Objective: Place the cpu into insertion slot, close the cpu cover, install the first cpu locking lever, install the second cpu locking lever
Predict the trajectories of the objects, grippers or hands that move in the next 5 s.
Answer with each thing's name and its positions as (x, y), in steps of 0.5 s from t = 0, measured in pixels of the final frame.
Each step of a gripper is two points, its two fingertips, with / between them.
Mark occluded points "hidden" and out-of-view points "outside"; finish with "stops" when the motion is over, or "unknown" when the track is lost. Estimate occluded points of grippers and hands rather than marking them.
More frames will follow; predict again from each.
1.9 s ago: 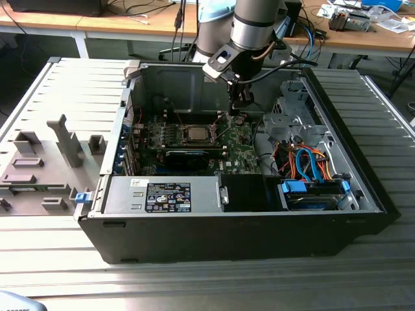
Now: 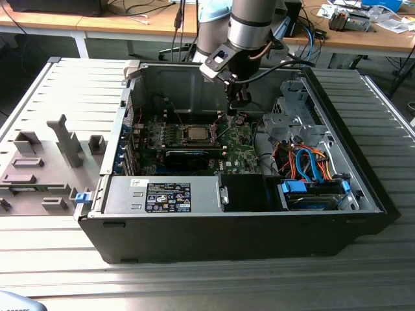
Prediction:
gripper: (231, 115)/(231, 115) (230, 115)/(230, 115) (229, 115)/(229, 115) (228, 115)/(228, 115) (227, 115)/(227, 115) (226, 115)/(226, 115) (225, 115)/(224, 115) (223, 115)/(223, 115) (219, 115)/(219, 115) stops

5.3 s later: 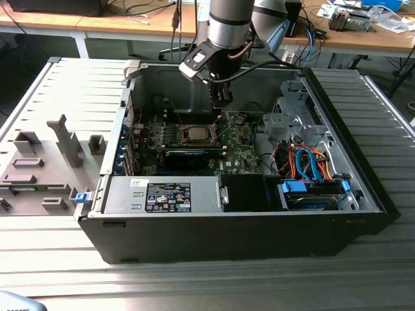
gripper: (215, 115)/(215, 115) (214, 115)/(214, 115) (219, 115)/(219, 115) (229, 115)/(229, 115) (234, 116)/(234, 116) (236, 117)/(236, 117) stops

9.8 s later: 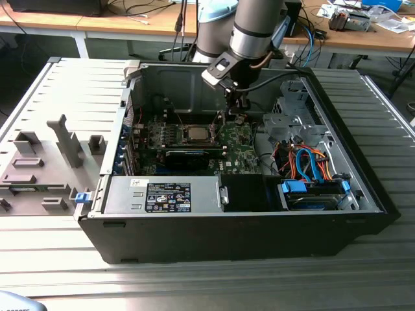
metal CPU socket cover: (218, 124) (217, 124) (217, 124) (217, 124) (216, 124) (216, 124) (215, 124) (214, 124) (214, 124) (210, 125) (204, 126)
gripper: (229, 120)/(229, 120) (228, 120)/(228, 120) (228, 120)/(228, 120) (227, 120)/(227, 120) (226, 120)/(226, 120) (225, 120)/(225, 120) (224, 120)/(224, 120) (223, 120)/(223, 120) stops

